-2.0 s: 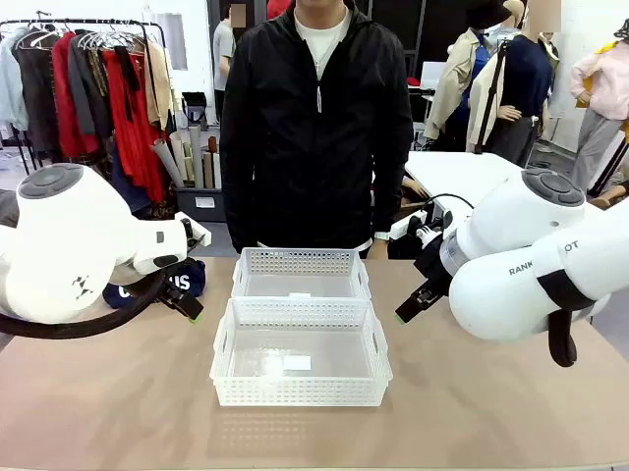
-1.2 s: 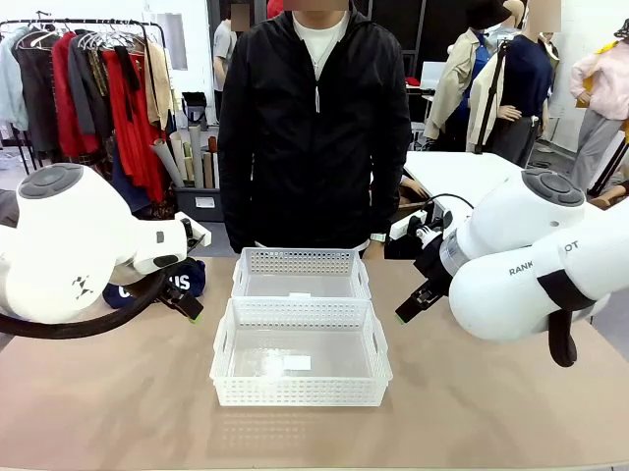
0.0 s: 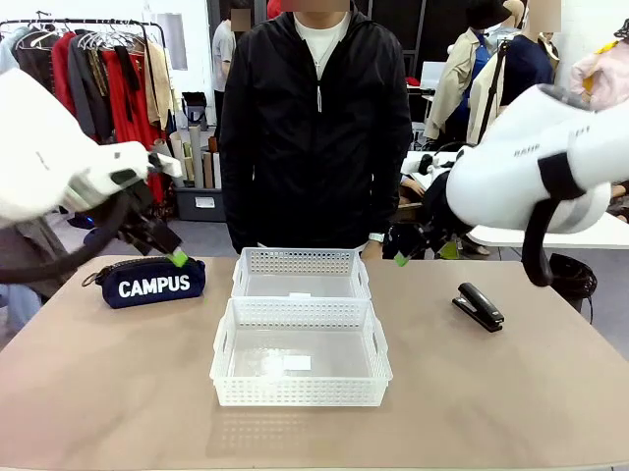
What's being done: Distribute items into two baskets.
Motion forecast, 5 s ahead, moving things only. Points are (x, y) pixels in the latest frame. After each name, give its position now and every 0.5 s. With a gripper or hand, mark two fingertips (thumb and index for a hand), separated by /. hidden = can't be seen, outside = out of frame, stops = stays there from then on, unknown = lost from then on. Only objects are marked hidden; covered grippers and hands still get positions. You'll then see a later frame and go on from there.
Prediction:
hand on the left: outside outside outside outside (311, 159)/(313, 167) (225, 167)/(202, 160) (209, 220)/(174, 238) (209, 223)/(175, 241) (209, 222)/(175, 241) (211, 221)/(176, 240) (216, 219)/(182, 237)
hand on the right: (361, 268)/(366, 282) (369, 267)/(374, 281) (367, 266)/(372, 280) (371, 265)/(375, 279) (378, 264)/(382, 279) (384, 264)/(388, 279) (361, 261)/(367, 276) (362, 260)/(368, 275) (362, 263)/(367, 277) stops
robot's left gripper: (182, 263)/(152, 253) (131, 229)/(109, 229) (83, 212)/(63, 218) (62, 190)/(44, 203) (25, 180)/(7, 197) (14, 179)/outside stops
robot's right gripper: (433, 251)/(400, 261) (456, 222)/(426, 220) (509, 187)/(482, 174) (551, 188)/(527, 168) (579, 193)/(558, 169) (586, 199)/(567, 174) stops

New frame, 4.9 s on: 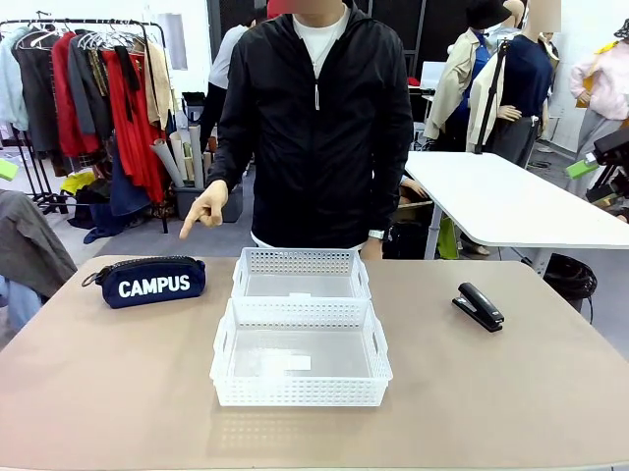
robot's left gripper: (15, 176)/outside (32, 181)/(15, 198) (95, 201)/(80, 210) (133, 210)/(122, 205) (148, 222)/(144, 207) (142, 241)/(147, 220) (128, 257)/(140, 236) (128, 259)/(141, 238) (129, 259)/(141, 238) (143, 267)/(154, 246) (149, 272)/(156, 250)

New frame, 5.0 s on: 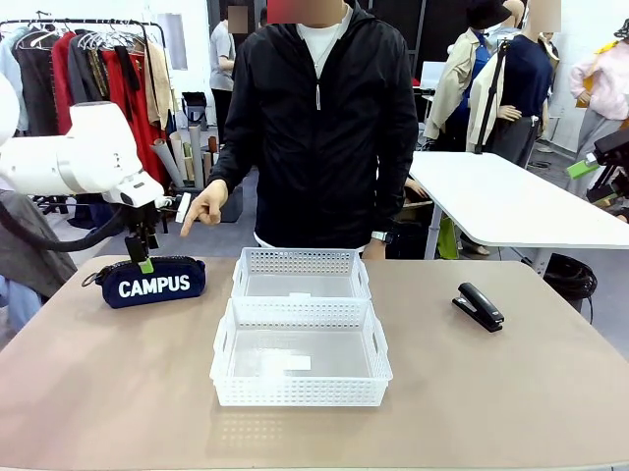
navy CAMPUS pencil case: (152, 282) (152, 282) (152, 282) (152, 282) (152, 282) (150, 278) (149, 272) (127, 248) (106, 225) (92, 214) (92, 220)
hand on the left: (214, 217)/(183, 235) (214, 217)/(184, 236) (217, 218)/(188, 237) (253, 247)/(239, 261) outside outside outside outside outside outside (280, 254)/(272, 264)
robot's left gripper: (149, 272)/(156, 250) (151, 284)/(158, 261) (151, 291)/(158, 270) (154, 291)/(158, 280) (155, 288)/(156, 286) (156, 287)/(156, 285) (154, 278)/(154, 277) (140, 244)/(140, 243) (113, 219)/(114, 217) (98, 225)/(99, 223) (98, 229)/(99, 227)

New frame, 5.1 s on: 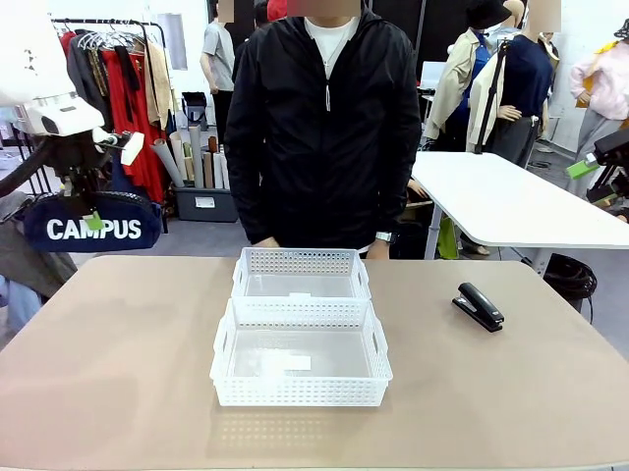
navy CAMPUS pencil case: (91, 222) (91, 222) (91, 222) (91, 222) (91, 222) (91, 222) (93, 223) (105, 223) (116, 224) (131, 223) (148, 222)
hand on the left: (280, 254)/(272, 264) (314, 203)/(315, 210) (317, 181)/(321, 190) (320, 205)/(307, 221) (320, 217)/(300, 238) (316, 218)/(297, 240) (316, 218)/(298, 239) (317, 220)/(297, 242) stops
robot's left gripper: (99, 229)/(100, 227) (99, 229)/(100, 227) (99, 229)/(100, 227) (99, 229)/(100, 227) (99, 229)/(100, 227) (99, 229)/(100, 227) (100, 230)/(101, 228) (106, 232)/(107, 230) (119, 233)/(120, 231) (136, 229)/(137, 228) (154, 227)/(155, 225)

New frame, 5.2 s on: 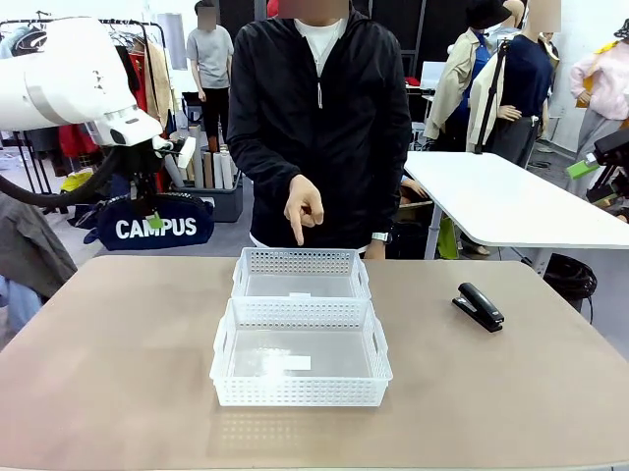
navy CAMPUS pencil case: (154, 222) (172, 228) (189, 235) (195, 240) (151, 237) (89, 230) (78, 229) stops
hand on the left: (320, 223)/(301, 244) (320, 223)/(302, 245) (321, 221)/(305, 242) (321, 160)/(290, 135) (316, 123)/(278, 72) (307, 124)/(269, 78) (302, 128)/(267, 86) (302, 131)/(272, 95) (306, 152)/(282, 133) (328, 247)/(304, 281) (322, 248)/(299, 282)
robot's left gripper: (160, 228)/(161, 226) (178, 234)/(178, 233) (193, 241)/(194, 239) (205, 248)/(205, 246) (170, 243)/(171, 241) (83, 235)/(84, 233) stops

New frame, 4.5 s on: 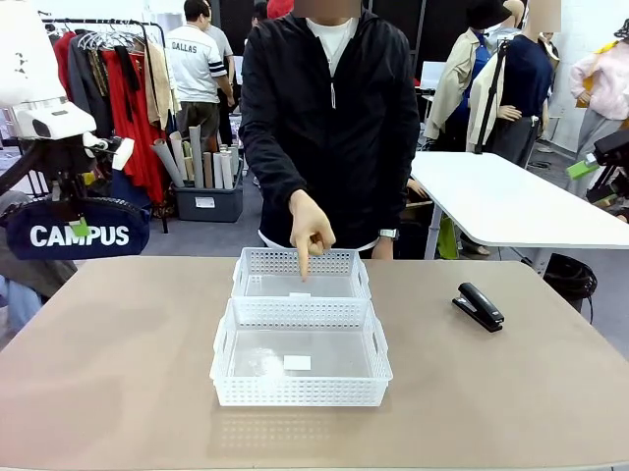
navy CAMPUS pencil case: (78, 229) (78, 229) (78, 229) (78, 228) (78, 240) (79, 256) (93, 266) (127, 275) (172, 285) (213, 292) (250, 300)
hand on the left: (328, 247)/(304, 281) (322, 248)/(299, 282) (317, 248)/(296, 283) (314, 247)/(294, 282) (314, 248)/(294, 282) (316, 248)/(295, 282) (313, 249)/(292, 282) (313, 251)/(291, 284) (313, 255)/(291, 289) (317, 256)/(295, 291) (319, 258)/(297, 292)
hand on the right: (372, 265)/(377, 279) (366, 265)/(371, 279) (360, 265)/(366, 279) (358, 266)/(364, 280) (359, 267)/(365, 281) (360, 267)/(366, 281) (363, 266)/(369, 280) stops
robot's left gripper: (84, 235)/(86, 234) (84, 235)/(86, 234) (84, 235)/(86, 234) (86, 235)/(86, 233) (75, 240)/(76, 237) (88, 263)/(89, 261) (99, 272)/(101, 269) (136, 283)/(137, 281) (178, 289)/(179, 287) (219, 296)/(220, 293) (255, 307)/(255, 304)
robot's right gripper: (588, 201)/(571, 176) (591, 206)/(577, 179) (612, 208)/(600, 179) stops

